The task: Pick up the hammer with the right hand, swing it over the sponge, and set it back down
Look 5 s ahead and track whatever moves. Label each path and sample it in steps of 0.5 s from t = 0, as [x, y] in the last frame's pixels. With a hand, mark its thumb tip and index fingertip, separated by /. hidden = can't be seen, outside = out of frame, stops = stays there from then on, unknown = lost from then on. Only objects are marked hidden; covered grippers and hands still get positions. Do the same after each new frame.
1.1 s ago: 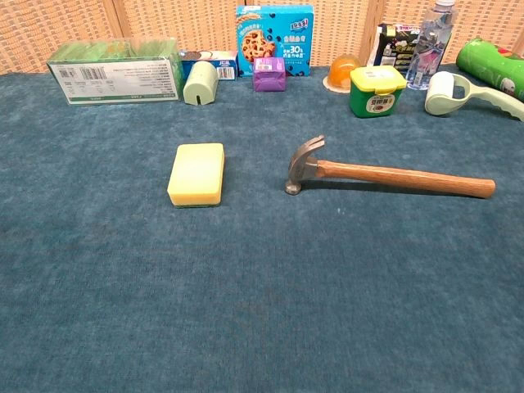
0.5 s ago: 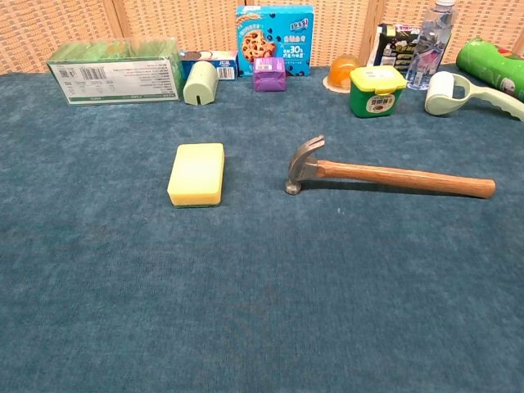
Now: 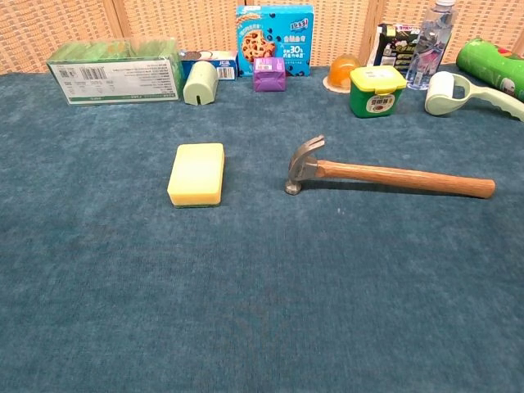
claw hammer with wooden handle: [385, 174] [385, 174] [385, 174] [385, 174] [381, 170] [373, 159] [354, 126] [300, 114] [268, 138] [268, 142] [282, 115]
five-fingered robot hand: outside [473, 161]/[444, 103] [420, 182]/[393, 135] [399, 194]/[379, 155] [378, 192]/[370, 163] [356, 174]/[365, 151] [331, 142]/[347, 119] [272, 129]/[296, 104] [243, 152]/[260, 130] [252, 158]/[264, 134] [255, 130]/[277, 105]

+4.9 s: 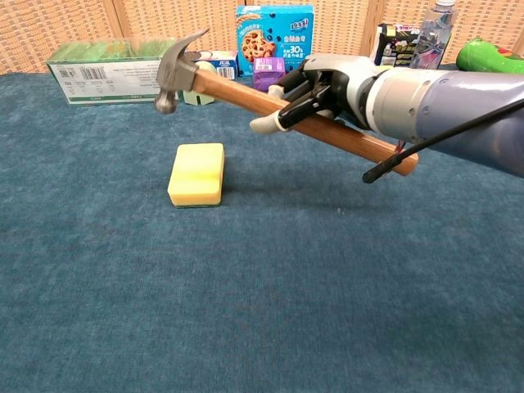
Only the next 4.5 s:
claw hammer with wooden handle: [278, 109] [298, 138] [293, 153] [346, 107] [379, 138] [401, 164] [409, 170] [421, 174] [421, 204] [418, 208]
five-fingered robot hand: [251, 125]/[275, 99] [271, 151]/[287, 129] [285, 170]/[290, 146] [315, 124]/[327, 98] [358, 154]/[366, 130] [379, 178]/[383, 155] [382, 181]/[379, 158] [391, 180]/[369, 151] [423, 157]/[397, 105] [502, 123]/[504, 100]

